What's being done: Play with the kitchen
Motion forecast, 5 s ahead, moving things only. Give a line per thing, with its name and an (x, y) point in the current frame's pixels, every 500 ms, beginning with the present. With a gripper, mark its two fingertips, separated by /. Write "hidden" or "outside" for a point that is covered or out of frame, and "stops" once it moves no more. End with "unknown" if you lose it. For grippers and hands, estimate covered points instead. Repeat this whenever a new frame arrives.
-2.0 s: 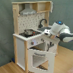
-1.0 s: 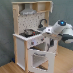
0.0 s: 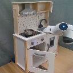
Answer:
white robot gripper: (46, 33)/(53, 34) (48, 31)/(55, 32) (50, 30)/(57, 31) (51, 31)/(58, 30) (51, 31)/(57, 31) (50, 31)/(57, 31) (49, 32)/(55, 31) (49, 33)/(55, 31) (50, 33)/(56, 32) (52, 33)/(58, 32) (54, 33)/(60, 32)

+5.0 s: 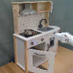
white robot gripper: (54, 33)/(60, 32) (58, 31)/(63, 31) (61, 29)/(65, 30) (63, 25)/(66, 28) (65, 22)/(68, 26) (68, 17)/(70, 23) (70, 13)/(71, 20) (71, 12)/(72, 19) outside outside (71, 9)/(71, 16)

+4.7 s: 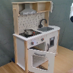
white toy microwave door: (51, 7) (51, 7) (51, 7) (51, 7) (51, 7) (51, 7) (51, 7) (51, 7) (51, 7) (50, 7) (48, 7)
white robot gripper: (72, 10)/(72, 17) (70, 9)/(70, 16) (70, 8)/(69, 15) (69, 7)/(68, 14) (68, 6)/(68, 13) (66, 5)/(65, 12) (63, 5)/(63, 12) (60, 5)/(60, 12) (56, 5)/(56, 12) (51, 6)/(53, 12) (48, 5)/(50, 12)

